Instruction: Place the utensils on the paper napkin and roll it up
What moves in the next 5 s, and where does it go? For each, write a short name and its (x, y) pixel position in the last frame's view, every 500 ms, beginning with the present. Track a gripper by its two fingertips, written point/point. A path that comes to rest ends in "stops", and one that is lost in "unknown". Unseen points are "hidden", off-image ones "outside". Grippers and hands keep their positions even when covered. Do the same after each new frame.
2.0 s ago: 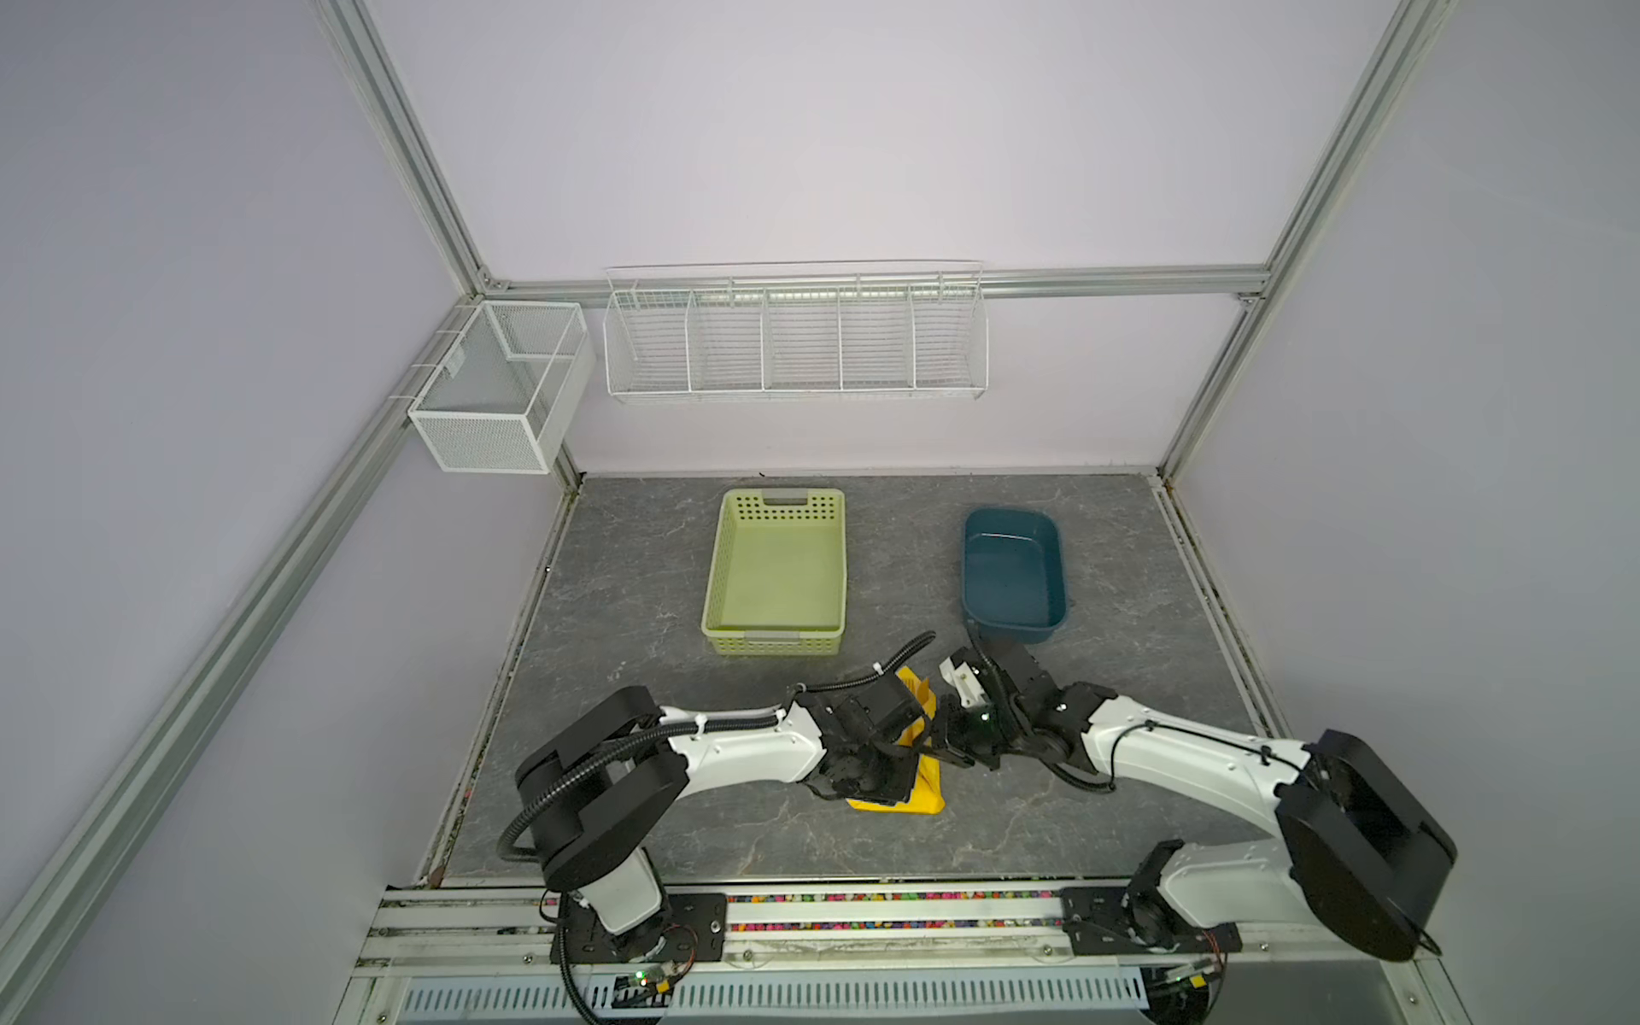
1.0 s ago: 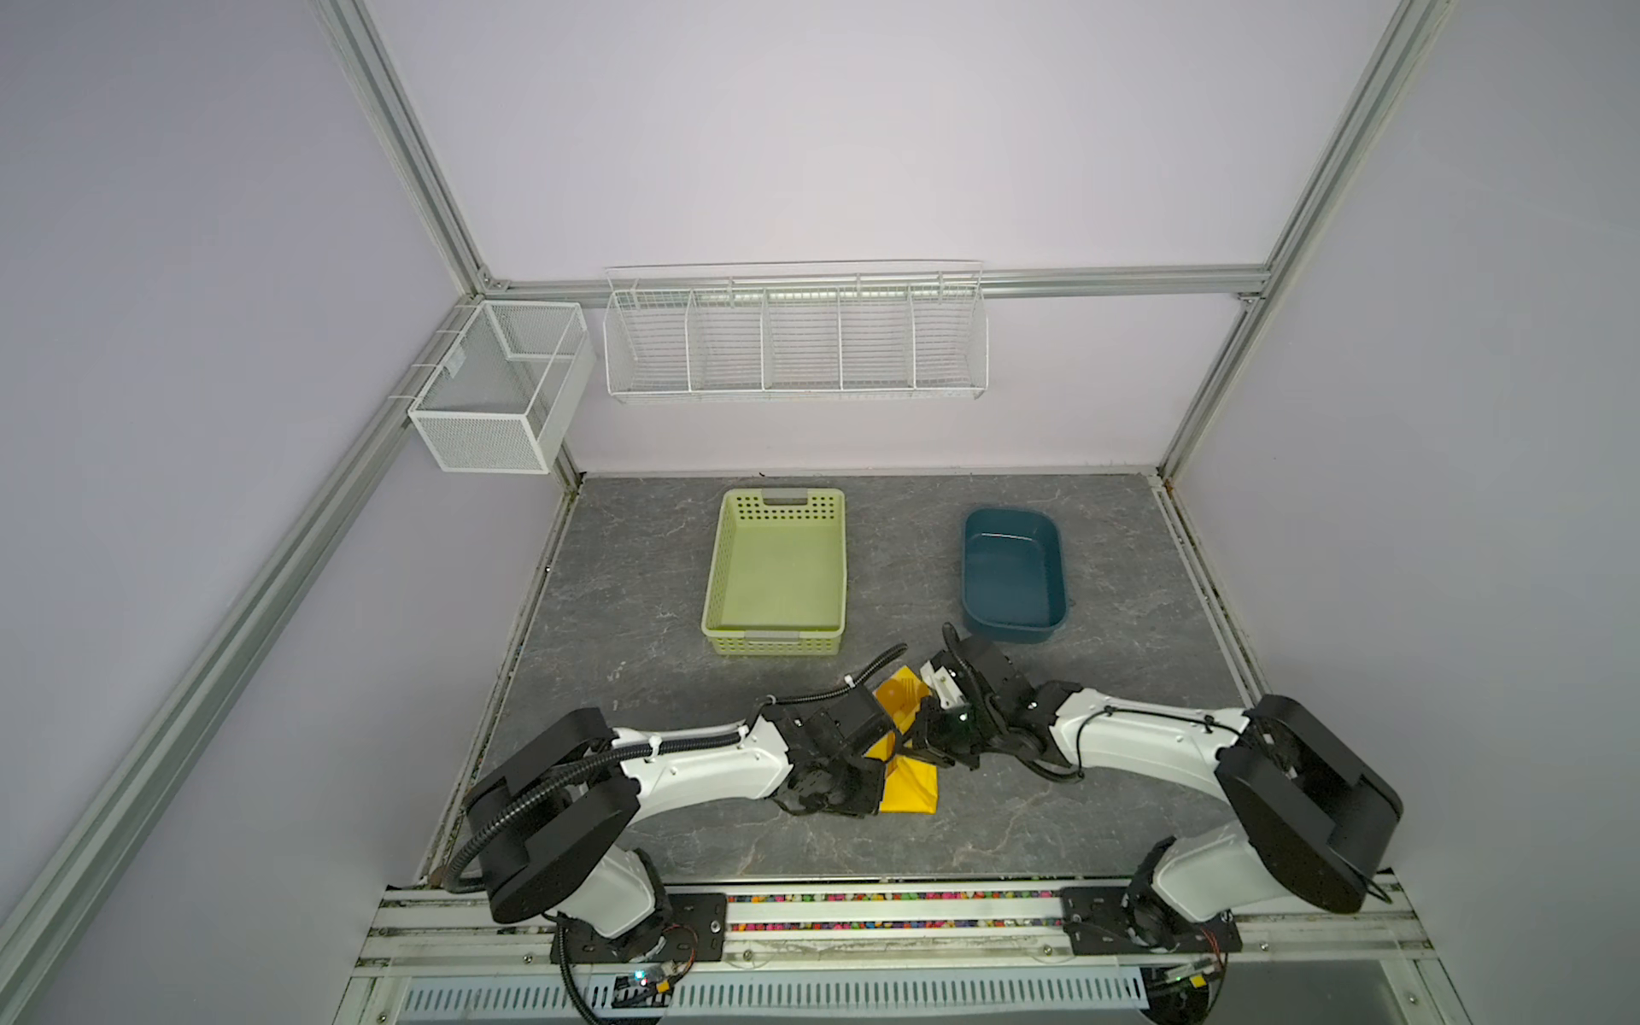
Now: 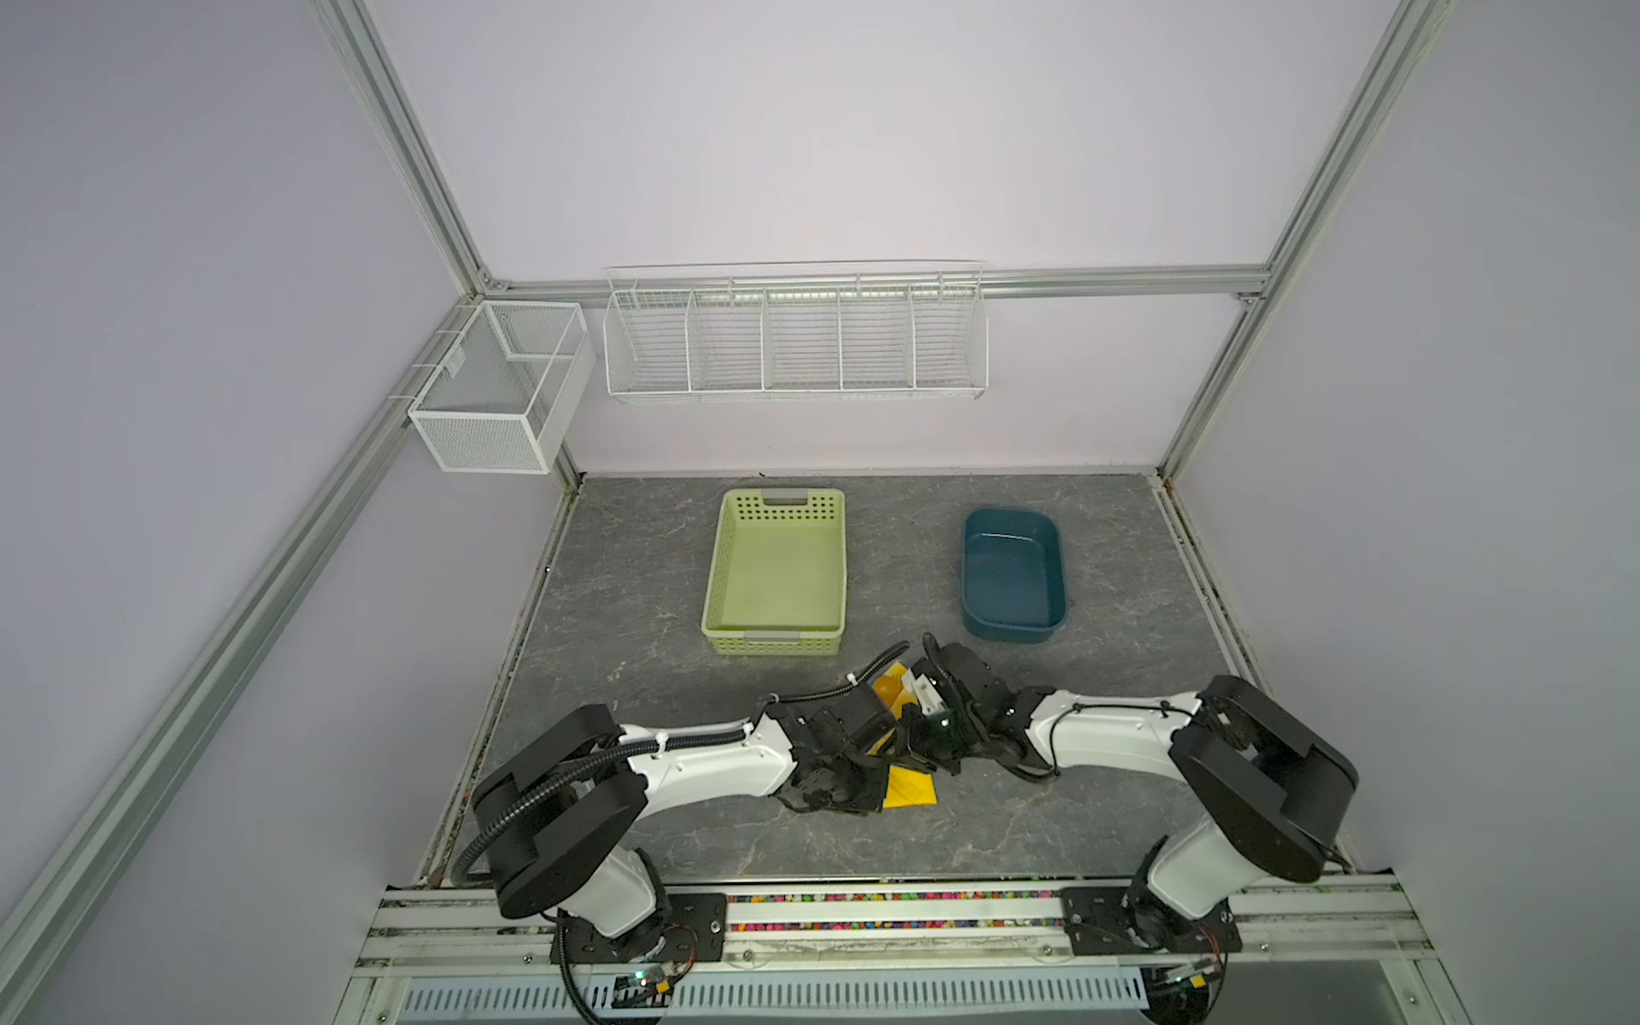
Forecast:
left gripper: (871, 807)/(881, 794) (871, 807)/(881, 794) (871, 807)/(881, 794) (861, 797)/(872, 784) (853, 789)/(863, 776) (860, 779)/(870, 766) (870, 776)/(880, 763) stops
right gripper: (897, 761)/(889, 751) (895, 761)/(888, 751) (894, 761)/(887, 751) (886, 759)/(878, 749) (878, 757)/(871, 747) (884, 757)/(876, 747) (891, 758)/(883, 748) (892, 758)/(884, 748) (896, 758)/(888, 748) (926, 787)/(918, 777) (931, 796)/(923, 788)

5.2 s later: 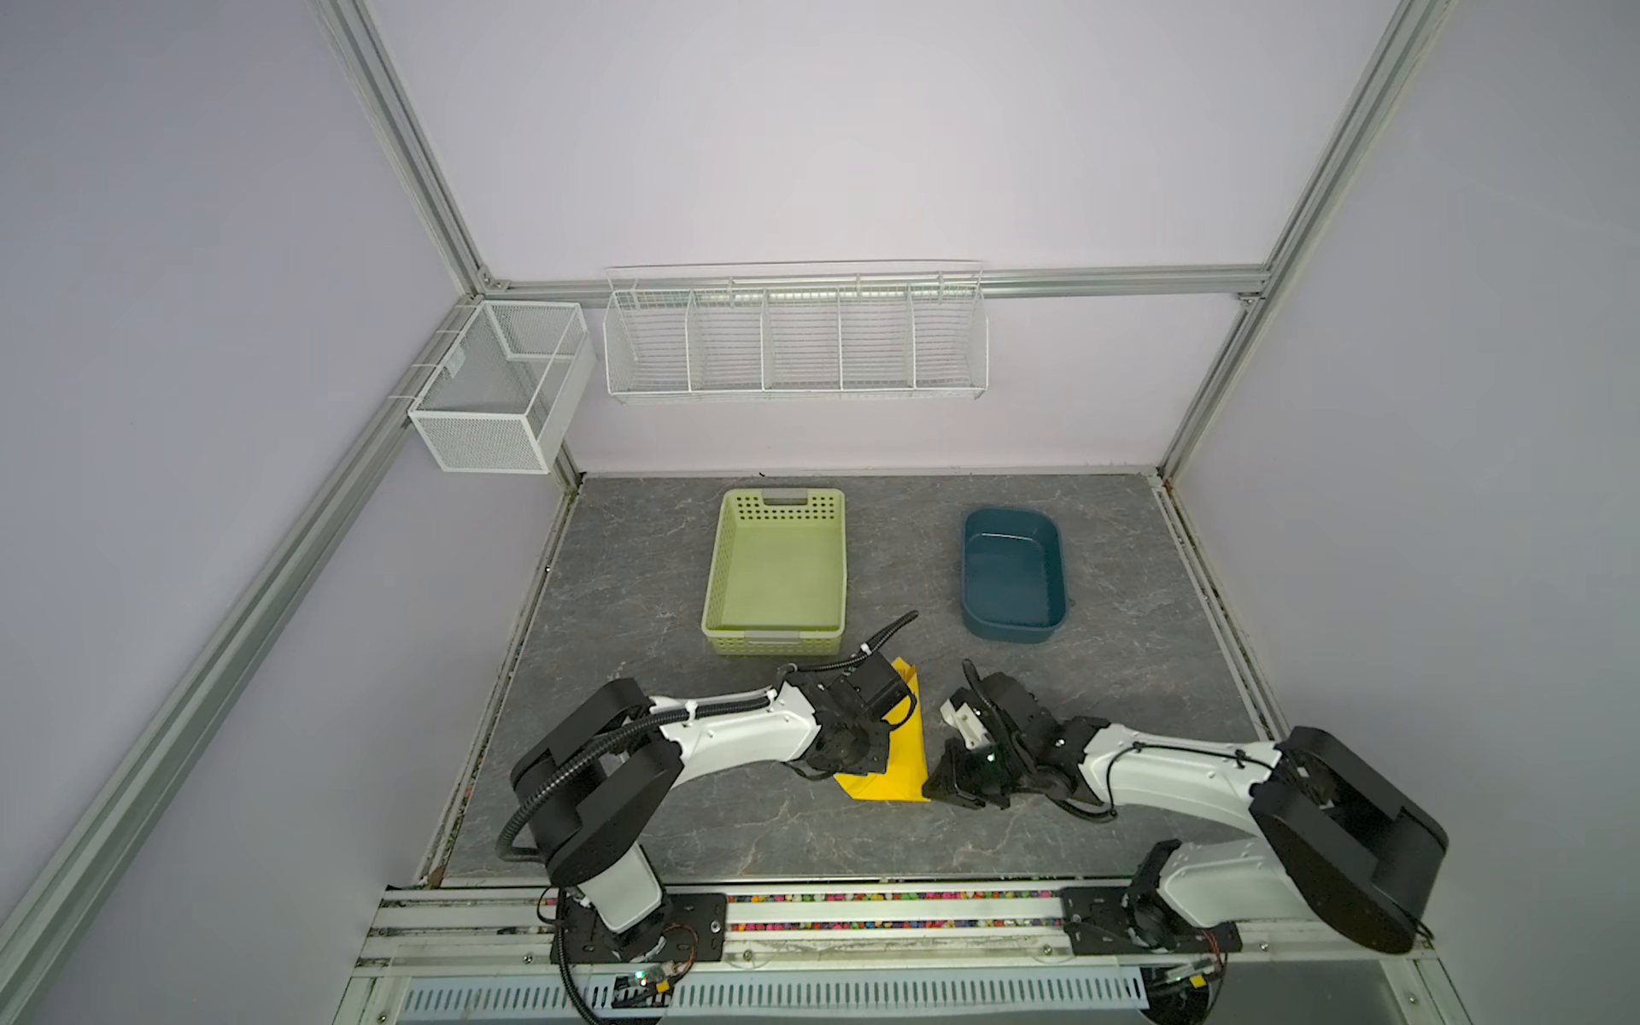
right gripper: (930, 797)/(922, 789) (926, 791)/(919, 781) (920, 797)/(912, 789) (917, 799)/(910, 792) (917, 799)/(910, 791) (917, 797)/(910, 789) (912, 761)/(905, 753) (917, 751)/(910, 743) (917, 735)/(910, 728) (922, 717)/(915, 710) (922, 707)/(915, 700)

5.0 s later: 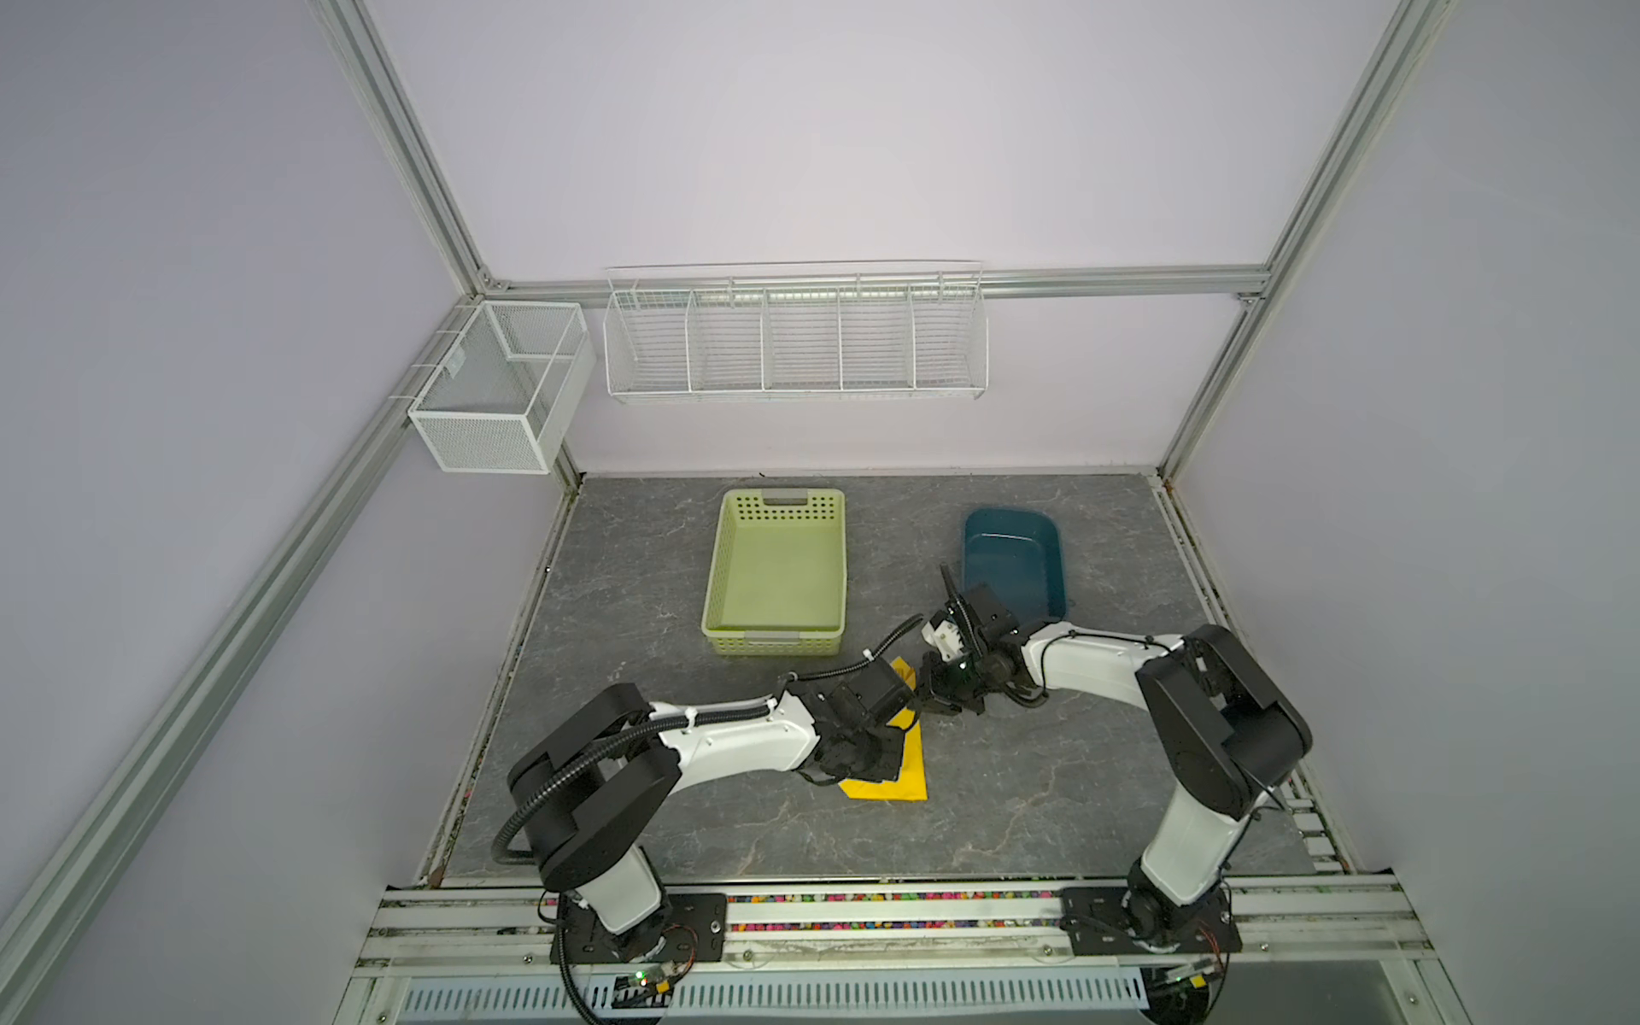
right gripper: (922, 707)/(915, 700) (927, 696)/(919, 689) (924, 695)/(916, 687) (921, 703)/(913, 695) (900, 726)/(892, 718) (899, 732)/(892, 724) (906, 735)/(898, 727) (902, 757)/(894, 750) (902, 776)/(894, 769) (900, 770)/(892, 762) (893, 757)/(885, 749)

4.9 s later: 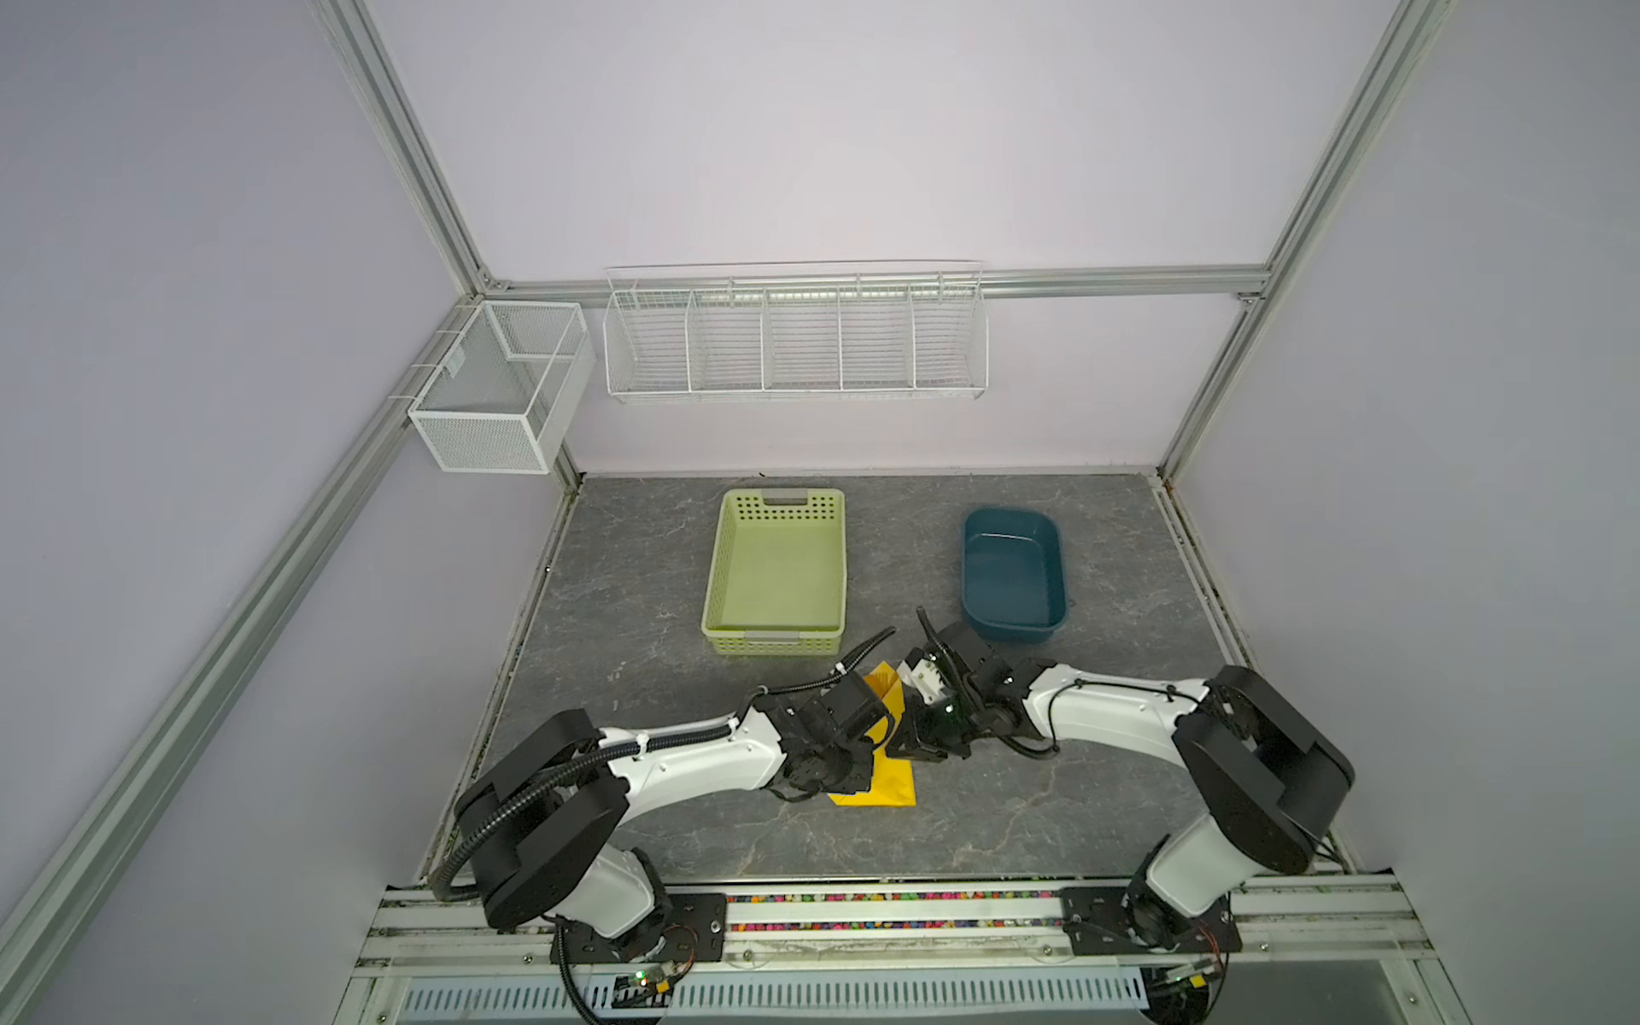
left gripper: (861, 789)/(871, 776) (864, 782)/(874, 769) (866, 789)/(876, 776) (866, 789)/(876, 776) (866, 789)/(876, 776) (866, 789)/(876, 776) (868, 790)/(878, 777) (856, 793)/(866, 780) (815, 771)/(823, 753) stops

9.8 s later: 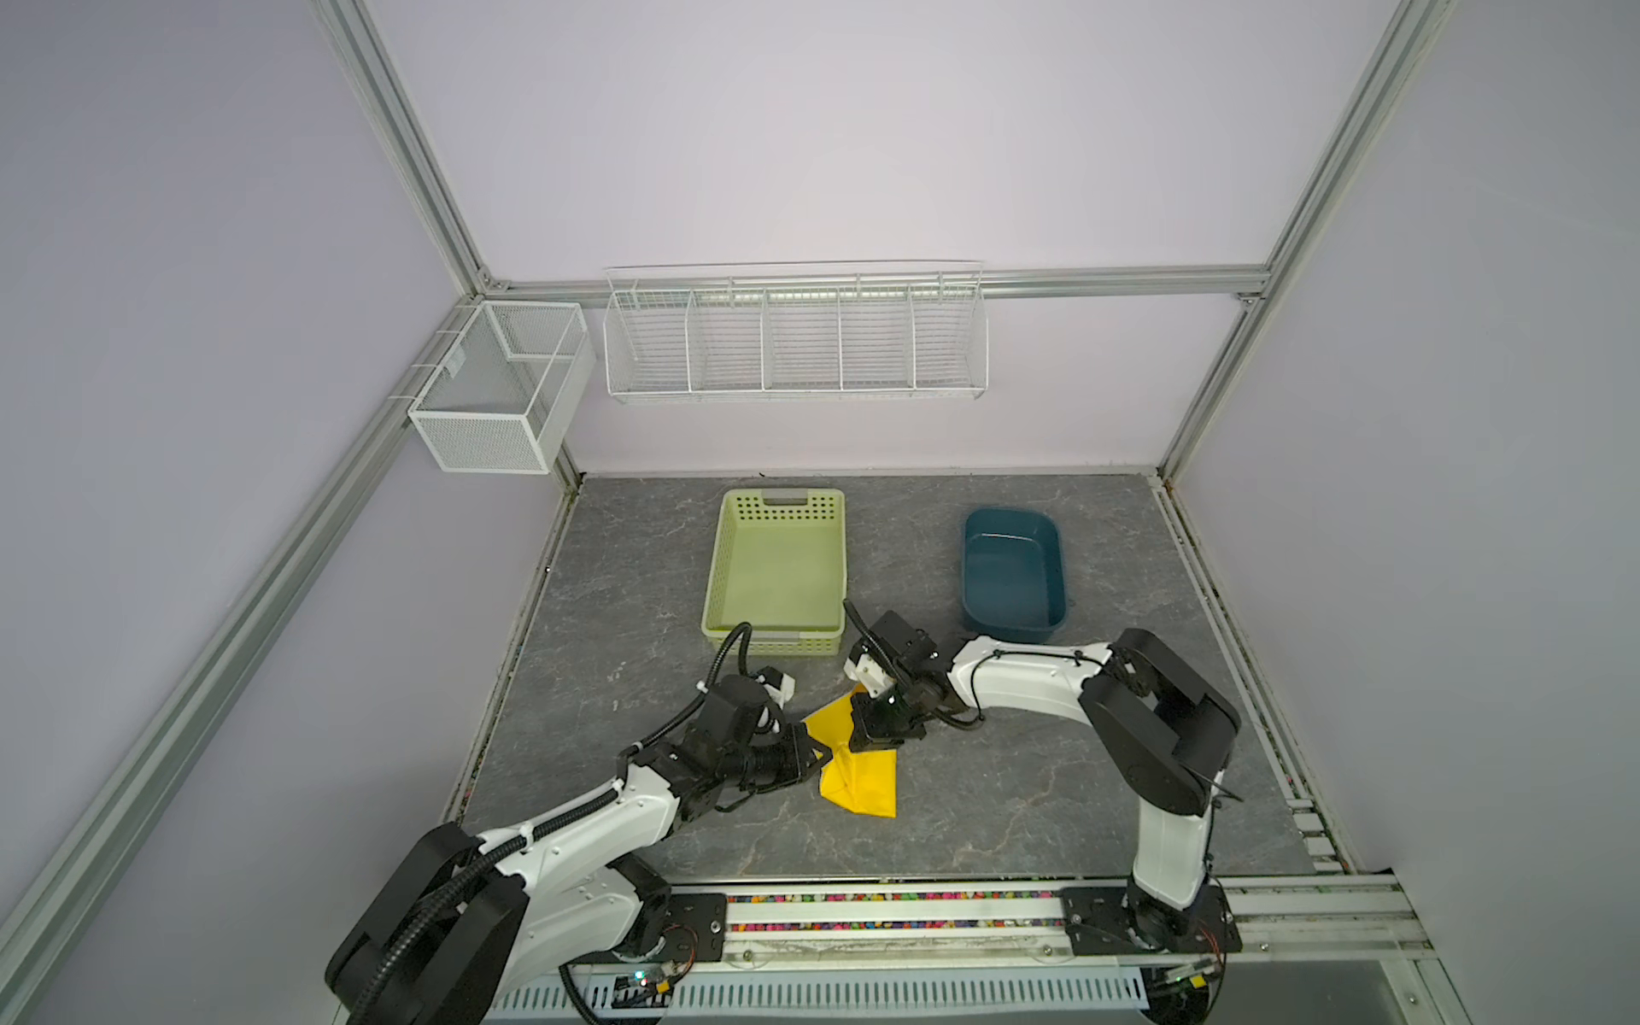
right gripper: (858, 753)/(848, 746) (858, 753)/(848, 746) (858, 753)/(848, 746) (858, 753)/(848, 746) (858, 753)/(848, 746) (869, 756)/(858, 748) (864, 792)/(853, 784) stops

